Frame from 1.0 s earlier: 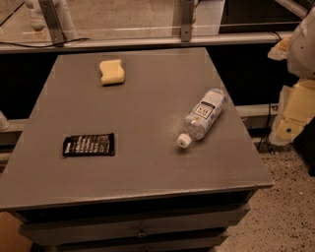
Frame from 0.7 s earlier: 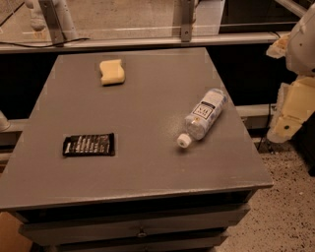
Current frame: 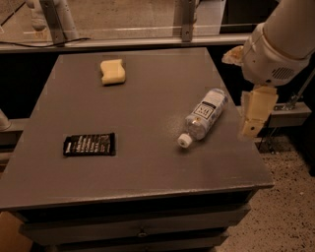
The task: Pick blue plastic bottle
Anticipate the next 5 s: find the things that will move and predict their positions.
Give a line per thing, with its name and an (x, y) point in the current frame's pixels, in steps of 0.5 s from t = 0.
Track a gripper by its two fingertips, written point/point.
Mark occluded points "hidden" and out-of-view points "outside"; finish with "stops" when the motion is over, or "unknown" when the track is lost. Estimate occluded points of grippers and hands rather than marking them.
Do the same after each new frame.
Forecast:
clear plastic water bottle: (204, 116) (204, 116) (204, 116) (204, 116) (204, 116) (204, 116) (204, 116) (204, 116) (203, 116) (198, 113) (193, 110)
robot gripper: (222, 61)/(244, 138) (198, 64)/(232, 138) (191, 65)/(231, 135) (185, 65)/(232, 132) (181, 70)/(235, 132) (177, 79)/(235, 137) (170, 91)/(228, 145) (168, 96)/(222, 141) (176, 103)/(212, 133) (182, 107)/(206, 129) (177, 104)/(201, 127)

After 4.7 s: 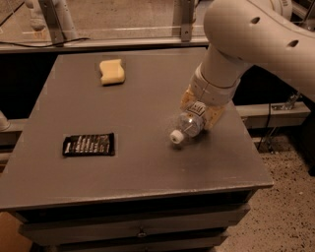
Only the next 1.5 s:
clear plastic water bottle: (197, 113) (191, 109) (179, 106) (170, 104)
robot gripper: (182, 108)/(206, 129) (174, 102)/(198, 126) (164, 95)/(187, 122) (156, 90)/(177, 119)

